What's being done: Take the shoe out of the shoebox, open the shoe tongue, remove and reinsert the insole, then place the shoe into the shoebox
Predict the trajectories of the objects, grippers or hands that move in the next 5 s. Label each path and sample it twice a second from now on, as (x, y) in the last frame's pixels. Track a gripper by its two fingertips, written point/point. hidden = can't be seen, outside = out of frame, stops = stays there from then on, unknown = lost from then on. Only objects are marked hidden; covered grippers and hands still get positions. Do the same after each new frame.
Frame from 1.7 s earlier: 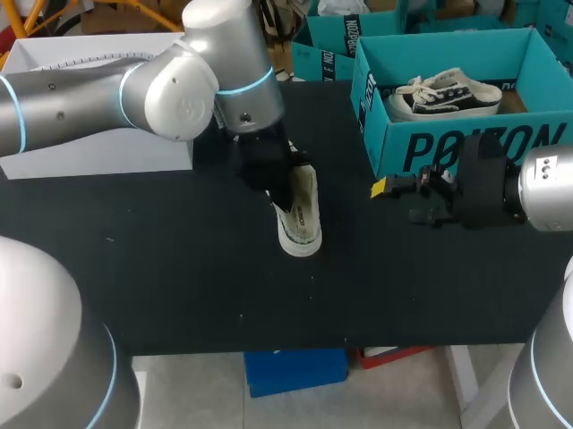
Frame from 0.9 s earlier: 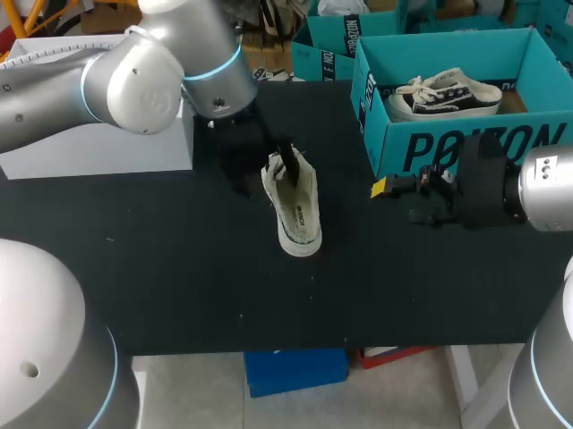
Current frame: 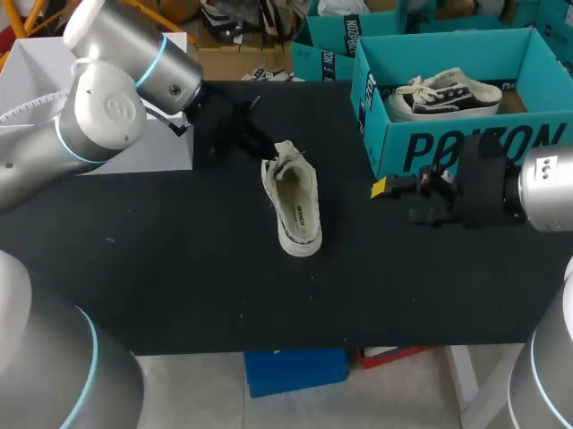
robot's left gripper: (279, 156)/(278, 157) (290, 161)/(290, 161) (288, 180)/(288, 180) (274, 161)/(274, 161) (269, 152)/(253, 163) (259, 152)/(238, 163) (269, 174)/(245, 182) (277, 186)/(253, 191) (279, 193)/(255, 198) (281, 198)/(259, 202) (278, 201)/(258, 204)

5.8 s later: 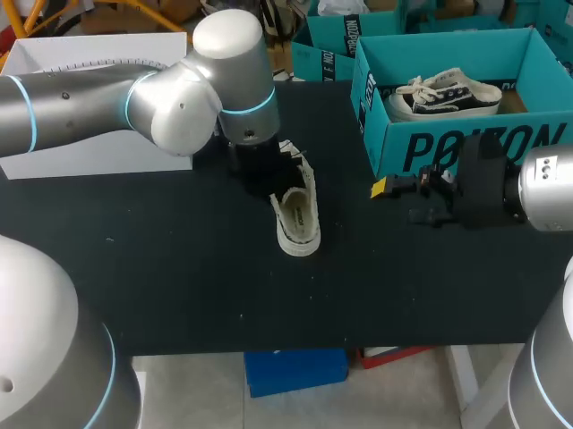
black and white canvas shoe: (292, 198) (288, 169) (286, 133) (250, 87) (194, 80) (139, 73) (95, 71) (94, 85) (94, 100) (96, 110) (99, 122)
robot's left gripper: (275, 202)/(273, 203) (279, 179)/(277, 179) (271, 133)/(270, 134) (229, 87)/(227, 87) (162, 68)/(161, 70) (115, 74)/(114, 75) (93, 82)/(93, 84) (94, 99)/(94, 100) (95, 117)/(95, 118) (97, 126)/(97, 128) (101, 132)/(100, 133)

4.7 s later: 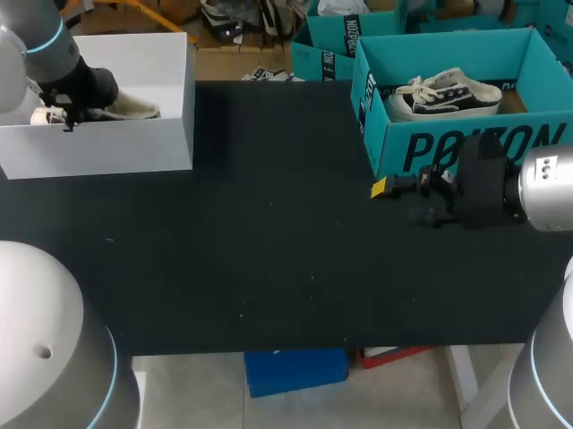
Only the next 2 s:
black and white canvas shoe: (97, 114) (101, 127) (102, 133) stops
robot's left gripper: (99, 130)/(99, 131) (102, 131)/(101, 136) (106, 108)/(98, 136) (105, 80)/(95, 114) (115, 59)/(103, 94)

